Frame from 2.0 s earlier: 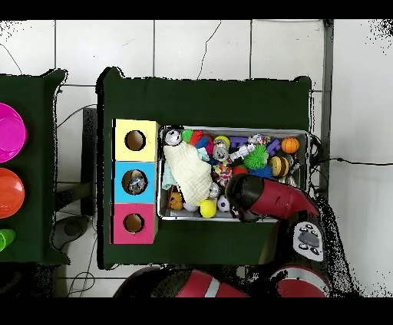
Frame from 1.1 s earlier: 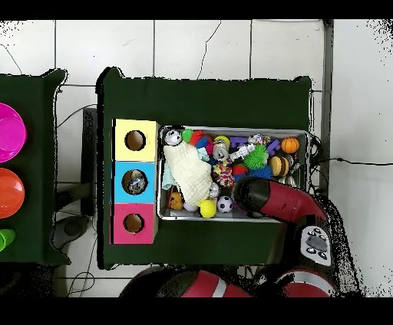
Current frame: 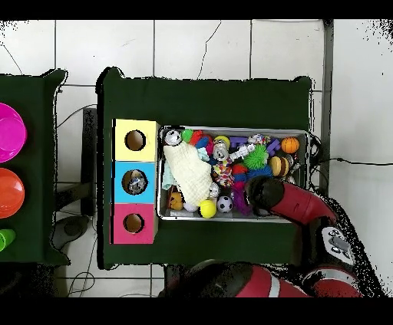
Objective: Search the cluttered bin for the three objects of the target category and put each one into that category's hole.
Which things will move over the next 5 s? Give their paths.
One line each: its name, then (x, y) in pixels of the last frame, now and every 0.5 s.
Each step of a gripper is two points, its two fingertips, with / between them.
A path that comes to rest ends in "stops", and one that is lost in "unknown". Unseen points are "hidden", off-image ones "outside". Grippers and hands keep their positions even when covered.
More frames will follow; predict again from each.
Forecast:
purple spiky ball: (243, 197) (241, 198) (236, 200) (232, 201) (241, 204) (244, 204) (248, 205) (250, 205) hidden (294, 168) (298, 155)
gripper: (254, 198)/(265, 196) (246, 188)/(258, 186) (233, 188)/(244, 186) (225, 198)/(236, 196) (237, 199)/(248, 196) (246, 201)/(254, 200) (254, 200)/(254, 200) (265, 198)/(265, 198) (293, 188)/(293, 188) (301, 181)/(301, 181) (298, 163)/(298, 163)

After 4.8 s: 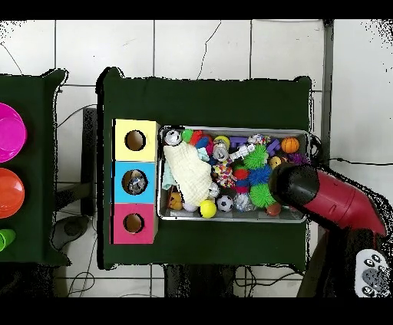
purple spiky ball: (298, 162) (297, 145) (280, 143) (274, 143) (274, 145) stops
gripper: (299, 170)/(299, 170) (297, 154)/(297, 154) (284, 149)/(284, 149) (262, 147)/(274, 147) (249, 158)/(261, 156) (250, 191)/(263, 189) (252, 199)/(264, 195) (253, 193)/(264, 190) (249, 197)/(260, 194) (242, 198)/(253, 195) (241, 203)/(252, 199)

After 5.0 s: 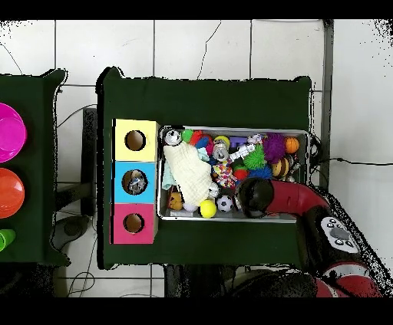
green spiky ball: hidden hidden (270, 196) (273, 195) hidden (280, 193) stops
gripper: (241, 202)/(252, 199) (244, 205)/(255, 201) (249, 205)/(260, 201) (255, 205)/(266, 201) (260, 204)/(270, 201) (268, 201)/(279, 199) (268, 197)/(279, 195) (267, 195)/(278, 193) stops

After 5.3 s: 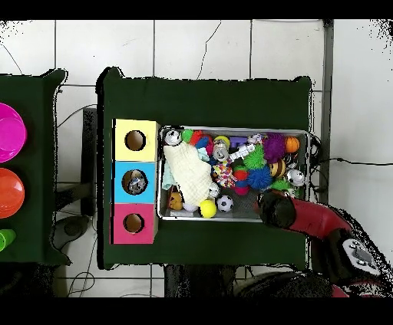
brown toy football: (263, 206) (243, 204) (241, 204) (240, 203) (240, 203) hidden (241, 203) stops
gripper: (269, 195)/(278, 193) (272, 196)/(272, 196) (263, 191)/(263, 191) (258, 185)/(258, 185) (251, 188)/(251, 188) (250, 203)/(262, 199) (263, 199)/(275, 195) (268, 191)/(279, 188) (262, 194)/(273, 191) (256, 195)/(267, 191) (256, 193)/(267, 190)

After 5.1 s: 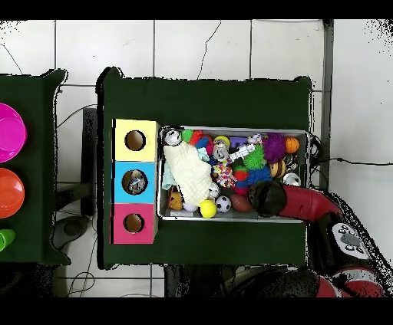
green spiky ball: hidden hidden hidden hidden hidden hidden (278, 186) (280, 181) (281, 176) (279, 175) (278, 168)
toy hamburger: (277, 169) (277, 169) (277, 169) (277, 169) (277, 169) (277, 169) (276, 168) (274, 165) (272, 164) (271, 164) (267, 163)
gripper: (257, 194)/(268, 191) (254, 199)/(264, 196) (258, 205)/(269, 202) (259, 208)/(270, 205) (262, 208)/(273, 205) (263, 206)/(274, 203) (266, 195)/(276, 192) (271, 190)/(280, 187) (274, 184)/(283, 181) (276, 179)/(285, 176) (276, 170)/(283, 169)

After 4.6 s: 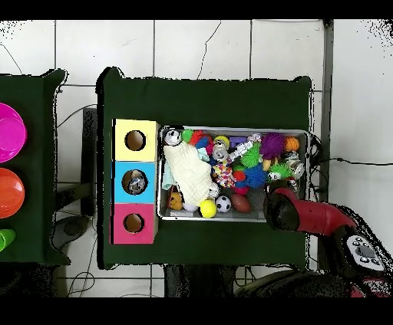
green spiky ball: (279, 174) (278, 167) (277, 165) (271, 164) (262, 157) (243, 146) (211, 148) (210, 161) (222, 161) (252, 174) (290, 183)
toy hamburger: (271, 164) (266, 162) (263, 162) (257, 160) (264, 163) (277, 172) stops
crushed silver can: (221, 151) (220, 151) (219, 151) (218, 151) (217, 151) (218, 151) hidden (223, 153) (234, 151) (238, 159) (231, 161)
gripper: (276, 178)/(285, 175) (276, 169)/(283, 167) (278, 165)/(278, 165) (271, 162)/(271, 162) (266, 158)/(266, 158) (241, 138)/(241, 138) (212, 141)/(212, 141) (213, 159)/(213, 159) (235, 162)/(235, 162) (263, 174)/(263, 174) (300, 186)/(300, 186)

